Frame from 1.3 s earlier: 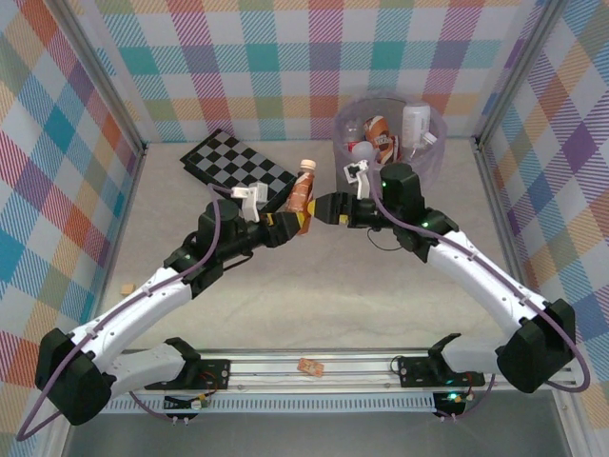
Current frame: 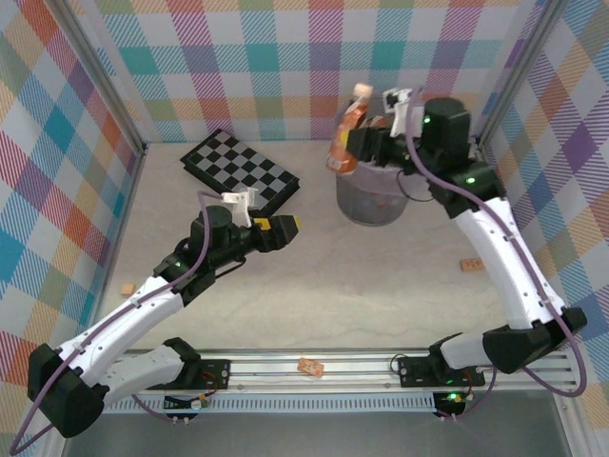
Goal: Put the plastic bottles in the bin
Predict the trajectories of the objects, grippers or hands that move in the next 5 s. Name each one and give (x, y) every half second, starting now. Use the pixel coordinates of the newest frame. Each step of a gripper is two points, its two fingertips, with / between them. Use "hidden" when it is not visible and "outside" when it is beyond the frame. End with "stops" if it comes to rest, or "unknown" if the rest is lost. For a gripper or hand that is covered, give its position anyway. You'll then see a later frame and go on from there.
orange tea bottle: (349, 131) (385, 117) (402, 109) (391, 114) (379, 119) (372, 122) (370, 121) (371, 122) (371, 122) (361, 124) (335, 126)
bin with purple liner: (383, 157) (383, 157) (383, 157) (383, 157) (383, 157) (383, 157) (382, 156) (381, 156) (381, 156) (370, 157) (341, 158)
robot's left gripper: (275, 222)/(298, 220) (262, 234)/(288, 231) (250, 237)/(277, 234) (251, 238)/(279, 237) (252, 239)/(280, 237) (246, 241)/(275, 239) (245, 240)/(274, 238) (225, 237)/(260, 235) (199, 236)/(237, 231) (184, 248)/(220, 240) (176, 250)/(212, 241)
robot's right gripper: (344, 137)/(357, 135) (402, 109)/(420, 107) (390, 113)/(413, 110) (390, 109)/(416, 106) (387, 100)/(410, 98) (417, 98)/(438, 100) (397, 104)/(413, 107) (398, 104)/(421, 108) (429, 108)/(453, 117) (402, 137)/(421, 146) (373, 137)/(395, 145)

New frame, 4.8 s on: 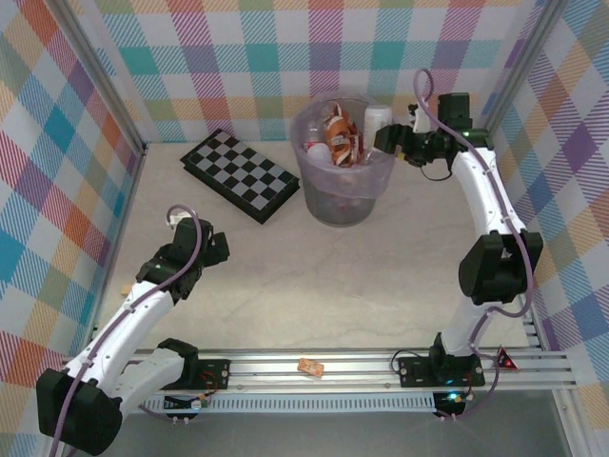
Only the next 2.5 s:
robot's left gripper: (179, 249)/(215, 241) (172, 249)/(207, 238) (178, 240)/(212, 233) (187, 229)/(219, 224) (191, 228)/(223, 224) (191, 226)/(223, 222)
robot's right gripper: (374, 143)/(392, 152) (407, 144)/(438, 150) (411, 222)/(444, 229) (408, 222)/(439, 228) (405, 224)/(436, 227) (405, 219)/(437, 221)

